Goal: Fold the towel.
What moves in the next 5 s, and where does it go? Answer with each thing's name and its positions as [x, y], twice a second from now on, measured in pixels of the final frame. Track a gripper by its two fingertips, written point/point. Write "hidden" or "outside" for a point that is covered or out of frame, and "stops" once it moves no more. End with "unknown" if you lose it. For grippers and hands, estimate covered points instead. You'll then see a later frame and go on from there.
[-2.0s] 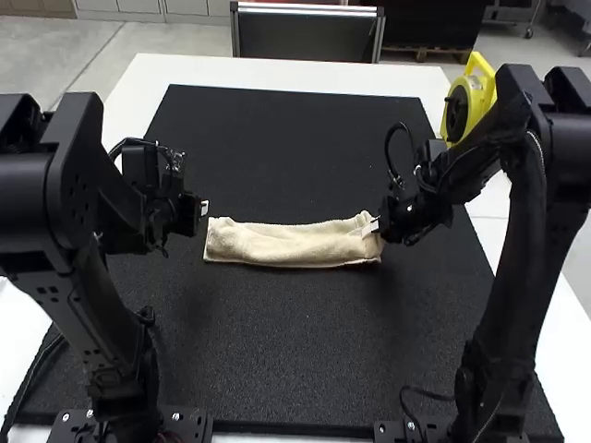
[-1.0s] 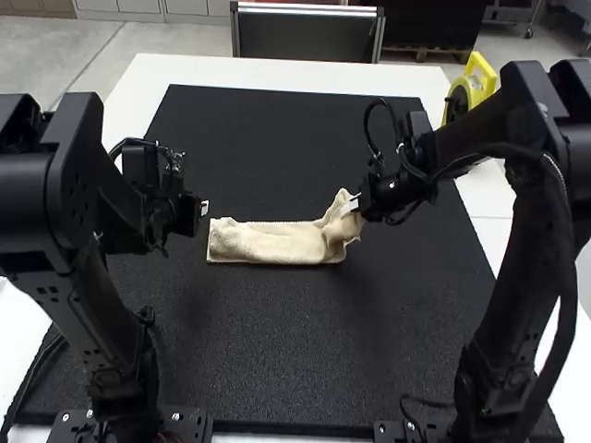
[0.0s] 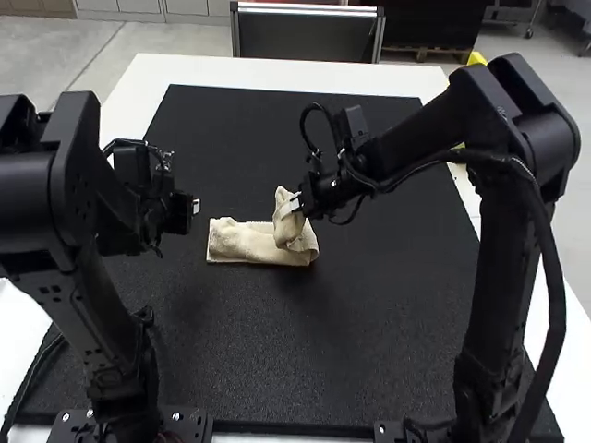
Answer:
cream towel: [267, 234] [259, 234] [255, 234] [253, 234] [251, 238] [248, 237] stops
robot's left gripper: [182, 199]/[197, 200] [175, 192]/[191, 192] [175, 191]/[190, 191] [172, 190]/[187, 190] [172, 190]/[187, 190] [172, 191]/[187, 190] [172, 191]/[187, 191] [172, 191]/[187, 191] [172, 191]/[187, 191] [170, 183]/[186, 183] [170, 183]/[186, 182]
robot's right gripper: [284, 205]/[284, 205] [261, 206]/[261, 206] [248, 203]/[248, 203] [241, 197]/[244, 196] [221, 203]/[232, 200] [210, 197]/[225, 194] [208, 184]/[219, 183] [244, 169]/[244, 169] [256, 206]/[256, 206] [251, 218]/[251, 218] [240, 224]/[240, 224]

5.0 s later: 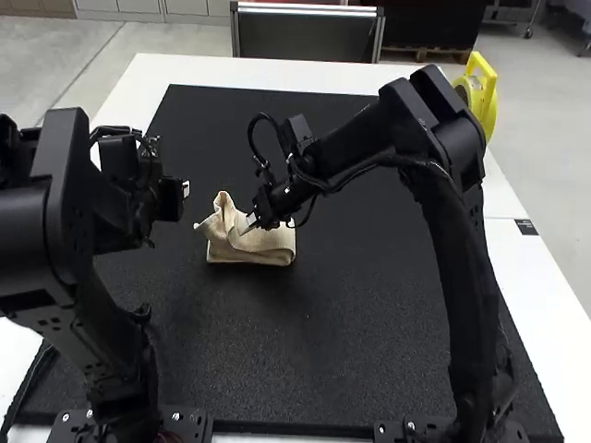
robot's left gripper: [170, 183]/[186, 182] [170, 183]/[186, 182] [169, 178]/[185, 178] [169, 178]/[185, 178] [169, 179]/[185, 178] [161, 176]/[192, 174] [156, 170]/[194, 168] [159, 157]/[199, 155] [157, 125]/[202, 124] [125, 123]/[177, 122] [105, 129]/[162, 124]
robot's right gripper: [240, 224]/[240, 224] [229, 224]/[229, 224] [223, 235]/[223, 235] [220, 232]/[220, 232] [221, 230]/[221, 230] [235, 176]/[235, 176] [304, 99]/[304, 99] [362, 64]/[384, 67] [409, 49]/[443, 51] [448, 93]/[494, 92] [456, 113]/[505, 109]

